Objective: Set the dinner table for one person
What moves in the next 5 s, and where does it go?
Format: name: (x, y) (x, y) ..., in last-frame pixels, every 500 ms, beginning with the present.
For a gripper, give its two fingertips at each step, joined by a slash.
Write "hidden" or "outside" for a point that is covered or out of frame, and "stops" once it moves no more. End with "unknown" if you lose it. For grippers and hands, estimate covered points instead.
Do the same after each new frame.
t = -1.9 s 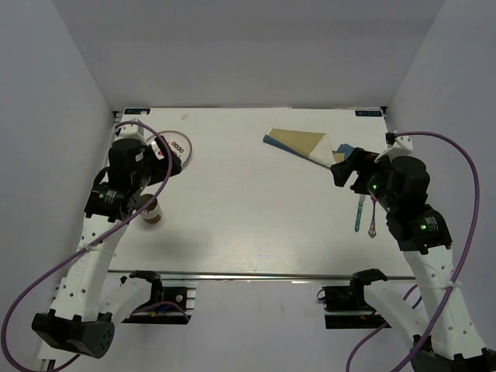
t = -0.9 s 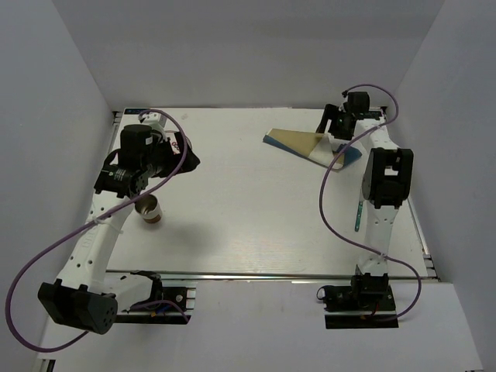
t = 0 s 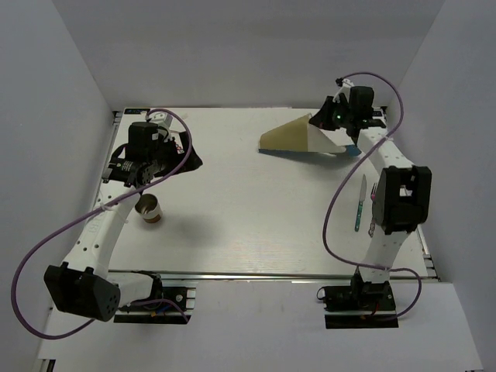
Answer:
blue and tan placemat: (304, 140) (287, 166) (285, 168) (280, 164) (279, 164) (274, 165) (266, 178) (265, 180) (266, 182) (270, 186) (273, 191)
robot's left gripper: (178, 166)/(201, 162) (177, 169)/(201, 163) (177, 175)/(200, 169) (173, 177)/(196, 172) (173, 177)/(197, 172) (176, 176)/(199, 170) (179, 183)/(201, 176) (171, 187)/(193, 177) (166, 191)/(190, 182) (169, 193)/(193, 184) (218, 191)/(235, 181)
robot's right gripper: (309, 122)/(309, 122) (276, 206)/(290, 204) (278, 171)/(292, 175) (278, 162)/(288, 167) (284, 164)/(285, 165) (269, 160)/(269, 160) (261, 226)/(269, 214) (239, 161)/(258, 160) (240, 172)/(250, 170) (251, 173)/(251, 173) (287, 185)/(287, 185)

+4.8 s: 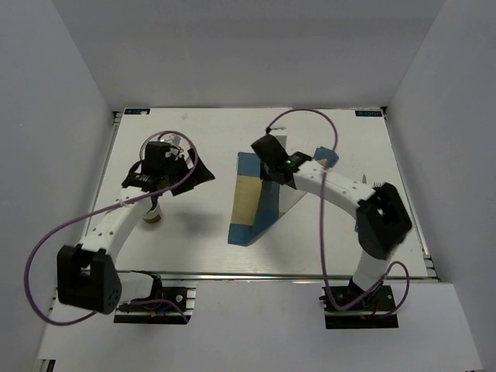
blue and tan placemat: (271, 190) (276, 193) (273, 194) (257, 192) (247, 190) (246, 190) (250, 189) (261, 188) (263, 188) (264, 177) (264, 167)
robot's left gripper: (195, 186)/(214, 177) (247, 188)/(262, 178) (248, 185)/(264, 172) (226, 184)/(240, 167) (211, 182)/(226, 166) (211, 182)/(226, 166) (211, 181)/(227, 166) (214, 174)/(233, 162) (211, 176)/(232, 165) (213, 193)/(234, 185) (215, 176)/(235, 169)
robot's right gripper: (268, 172)/(268, 172) (302, 206)/(302, 206) (318, 220)/(327, 226) (297, 214)/(321, 218) (258, 200)/(278, 198) (263, 199)/(264, 199) (284, 191)/(284, 191) (323, 196)/(344, 205) (299, 196)/(322, 200) (293, 199)/(315, 202) (293, 178)/(314, 182)

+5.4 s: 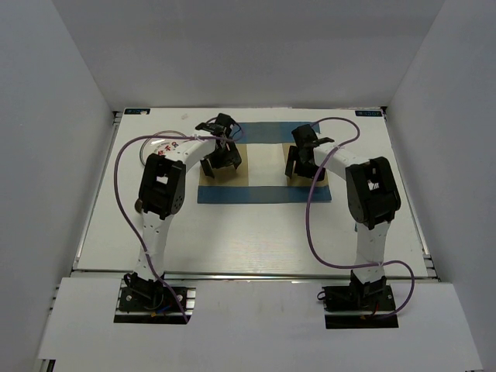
white plate with red characters: (166, 152) (166, 152) (166, 152) (166, 152) (166, 152) (166, 151) (167, 144) (188, 131) (228, 126) (265, 147) (264, 155)
robot's left gripper: (214, 175)/(234, 168) (212, 157)/(233, 148) (135, 148)/(151, 131) (138, 174)/(150, 157) (142, 169)/(147, 163) (146, 164)/(147, 163) (147, 154)/(147, 154) (150, 136)/(150, 135) (208, 126)/(208, 125) (241, 145)/(242, 144) (241, 154)/(241, 153)
robot's right gripper: (292, 177)/(313, 180) (291, 163)/(312, 166) (276, 164)/(296, 163) (267, 176)/(278, 170) (266, 181)/(277, 174) (266, 180)/(277, 173) (269, 176)/(281, 169) (274, 173)/(289, 168) (290, 167)/(308, 169) (300, 170)/(319, 172) (301, 170)/(320, 172)

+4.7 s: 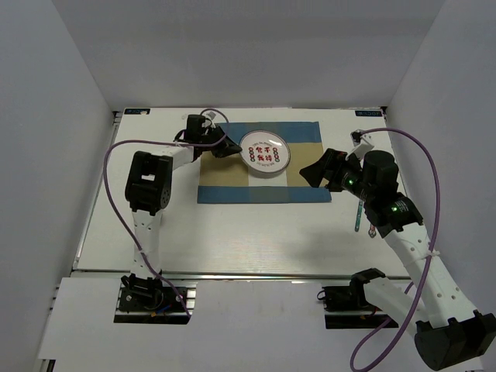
metal cup: hidden hidden (149, 208) (149, 208) (149, 209) (167, 203) (200, 188) (220, 183) (221, 176) (280, 134) (305, 127)
robot's left gripper: (241, 150)/(242, 149) (235, 159)/(244, 151) (197, 139)/(215, 124) (124, 205)/(140, 184) (130, 229)/(144, 211) (154, 213)/(154, 212) (193, 185)/(194, 185) (211, 183)/(211, 183) (202, 169)/(220, 161) (181, 175)/(205, 165) (181, 189)/(206, 182)
robot's right gripper: (301, 170)/(321, 172) (301, 171)/(320, 172) (297, 173)/(317, 175) (289, 178)/(308, 179) (281, 180)/(300, 180) (261, 179)/(280, 176) (215, 174)/(236, 169) (224, 174)/(228, 173) (232, 168)/(232, 168) (290, 123)/(290, 123) (317, 124)/(317, 124)

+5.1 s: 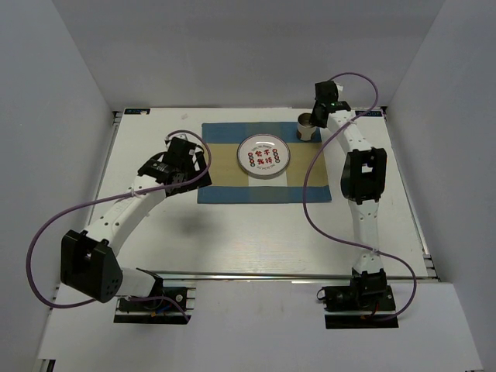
knife with teal handle: hidden hidden (360, 203) (360, 203) (362, 203) (352, 183) (321, 163) (309, 170) (314, 172) stops
robot's left gripper: (182, 189)/(206, 182) (182, 191)/(206, 184) (168, 203)/(194, 197) (170, 202)/(196, 198) (172, 202)/(198, 199) (173, 203)/(198, 199) stops
robot's right gripper: (317, 124)/(317, 124) (312, 118)/(331, 125) (353, 167)/(372, 182) (349, 201)/(366, 213) (357, 208)/(363, 212) (352, 199)/(354, 200) (318, 174)/(320, 175) (309, 175)/(311, 175) (313, 179)/(316, 180) stops

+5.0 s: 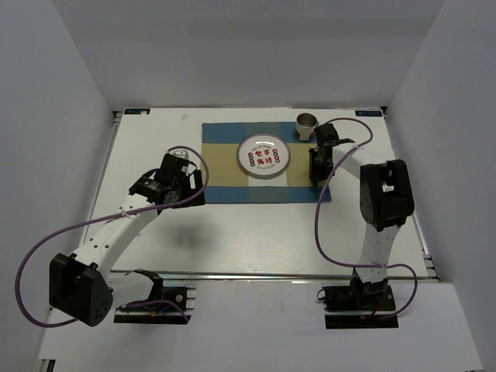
iridescent purple fork: hidden (379, 212) (379, 212) (379, 211) (373, 203) (346, 167) (244, 147) (213, 166) (212, 168) stops
robot's left gripper: (176, 203)/(201, 200) (176, 203)/(202, 200) (180, 204)/(205, 202) (182, 206)/(206, 204) (181, 206)/(205, 204) (178, 206)/(203, 203) (141, 202)/(165, 187) (138, 200)/(162, 186) (142, 198)/(167, 185) stops
robot's right gripper: (312, 179)/(319, 180) (315, 172)/(337, 176) (362, 203)/(381, 218) (369, 209)/(381, 221) (372, 210)/(372, 210) (346, 172)/(346, 172) (241, 150)/(241, 150) (212, 175)/(212, 175) (214, 174)/(214, 174) (213, 176)/(213, 176) (209, 175)/(216, 176)

